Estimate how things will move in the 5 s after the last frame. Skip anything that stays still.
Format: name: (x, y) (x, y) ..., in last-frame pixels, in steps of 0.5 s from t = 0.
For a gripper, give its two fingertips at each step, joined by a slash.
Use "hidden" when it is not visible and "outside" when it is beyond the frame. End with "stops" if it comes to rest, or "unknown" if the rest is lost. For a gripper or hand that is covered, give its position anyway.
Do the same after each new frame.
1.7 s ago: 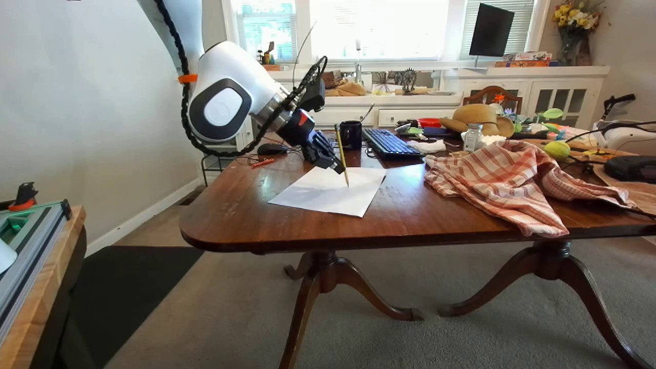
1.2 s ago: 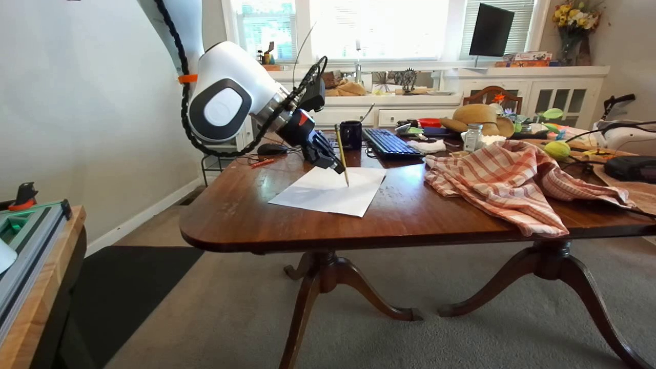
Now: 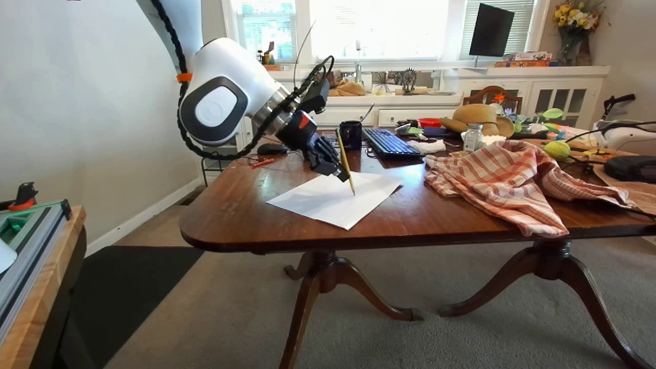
yellow pencil: (345, 162) (340, 165) (338, 167) (338, 176) (338, 184) (336, 192) (330, 196) stops
gripper: (346, 177)/(346, 179) (341, 181)/(341, 183) (339, 183)/(339, 185) (338, 183)/(338, 185) (328, 188)/(327, 190) (310, 196)/(310, 198) (303, 189)/(302, 192) (299, 167)/(291, 180) (303, 137)/(296, 151) (302, 117)/(304, 126) (296, 105)/(305, 108)

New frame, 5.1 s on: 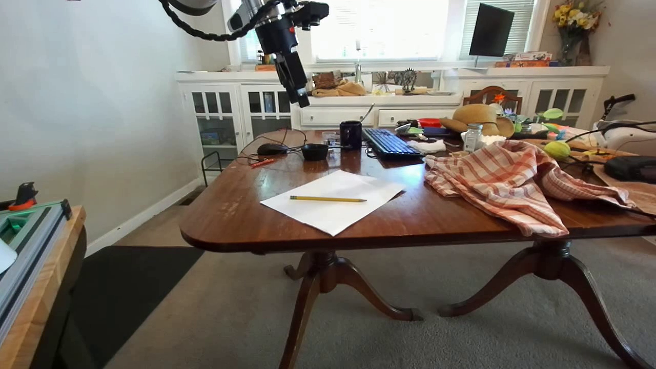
gripper: (296, 103)/(306, 106) (296, 103)/(306, 106) (334, 120)/(342, 122) (347, 132)/(350, 135) (340, 142)/(340, 147) (337, 153)/(336, 158) (328, 168)/(325, 176) (323, 181)/(319, 190) (327, 184)/(323, 194) (330, 189)/(328, 200) (337, 192)/(336, 199)

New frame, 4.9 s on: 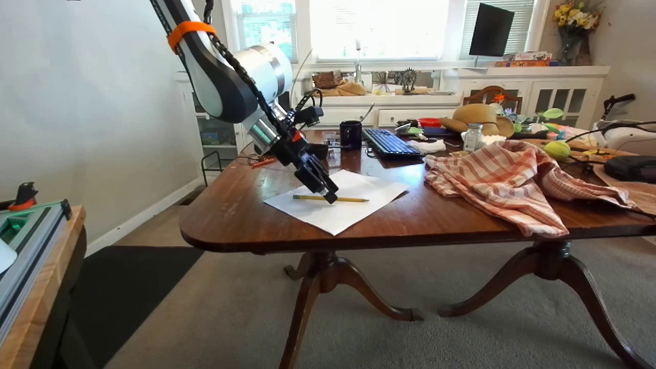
yellow pencil: (331, 198) (335, 197) (335, 195) (335, 194) (335, 193) (335, 193) (335, 193) (335, 193) (335, 194) (334, 190) (317, 175)
gripper: (336, 192)/(335, 200) (341, 192)/(340, 199) (342, 193)/(342, 198) (343, 192)/(343, 198) (341, 190)/(341, 197) (339, 188)/(340, 195) (340, 188)/(341, 193) (340, 189)/(340, 193) (339, 191)/(340, 193) (339, 188)/(340, 189) (324, 173)/(324, 175)

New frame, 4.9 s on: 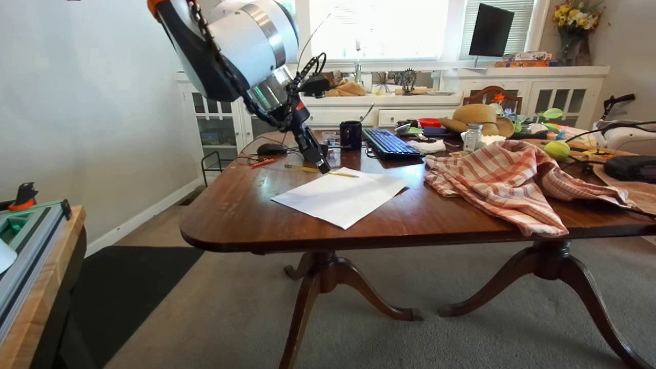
yellow pencil: (322, 171) (286, 197) (286, 171) (272, 158) (268, 134) (288, 104) (304, 83) (310, 98) (314, 118) (320, 124) (319, 147)
white sheet of paper: (341, 196) (331, 197) stops
gripper: (327, 170)/(327, 171) (290, 197)/(290, 199) (290, 171)/(290, 173) (275, 162)/(274, 164) (265, 138)/(264, 141) (277, 104)/(275, 107) (307, 78)/(304, 80) (310, 102)/(307, 104) (314, 125)/(311, 126) (320, 127)/(317, 128) (317, 150)/(314, 151)

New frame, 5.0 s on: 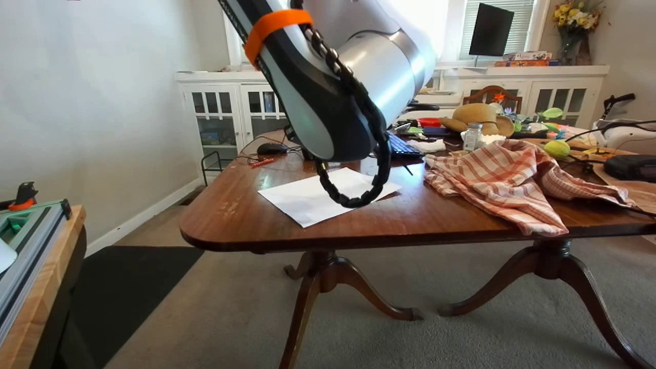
gripper: (317, 150)/(314, 151) (304, 155)/(301, 156) (302, 161)/(299, 162) (301, 164)/(298, 165) (302, 165)/(299, 166) (303, 164)/(299, 164) (303, 167)/(300, 167) (303, 167)/(300, 167) (308, 168)/(304, 169) (314, 175)/(311, 176) (320, 180)/(316, 181)

